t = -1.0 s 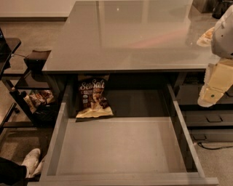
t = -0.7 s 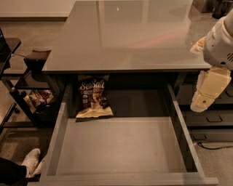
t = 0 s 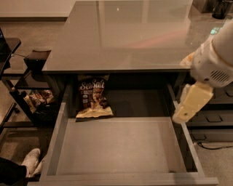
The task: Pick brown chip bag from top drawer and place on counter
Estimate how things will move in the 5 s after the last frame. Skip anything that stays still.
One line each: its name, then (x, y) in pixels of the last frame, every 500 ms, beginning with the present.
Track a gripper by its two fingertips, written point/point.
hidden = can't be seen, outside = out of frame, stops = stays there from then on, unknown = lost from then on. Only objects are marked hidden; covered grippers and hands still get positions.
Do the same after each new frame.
robot gripper: (177, 121)/(181, 64) (147, 130)/(161, 82) (140, 126)/(158, 78) (136, 123)/(155, 76) (119, 130)/(141, 87) (107, 122)/(131, 86) (104, 120)/(128, 86) (98, 120)/(123, 87) (89, 118)/(116, 90) (80, 115)/(108, 90) (77, 114)/(105, 91)

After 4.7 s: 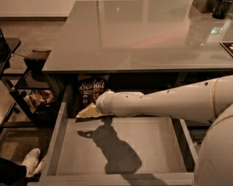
brown chip bag: (94, 97) (94, 97) (92, 97) (91, 96) (90, 96) (89, 95) (88, 95) (89, 96) (92, 98) (89, 102) (87, 108)
robot gripper: (80, 115)/(108, 90) (75, 114)/(104, 91) (74, 113)/(101, 91) (74, 110)/(98, 92) (78, 106)/(93, 96) (79, 106)/(90, 98) (79, 105)/(88, 99) (81, 105)/(89, 100) (86, 107)/(94, 101) (86, 113)/(93, 104) (86, 118)/(92, 109)

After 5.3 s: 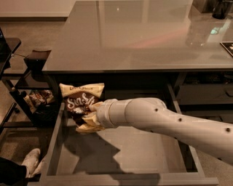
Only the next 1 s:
brown chip bag: (83, 106) (98, 95) (150, 75)
robot gripper: (83, 118)/(90, 107) (97, 107)/(105, 96) (145, 86)/(155, 76)

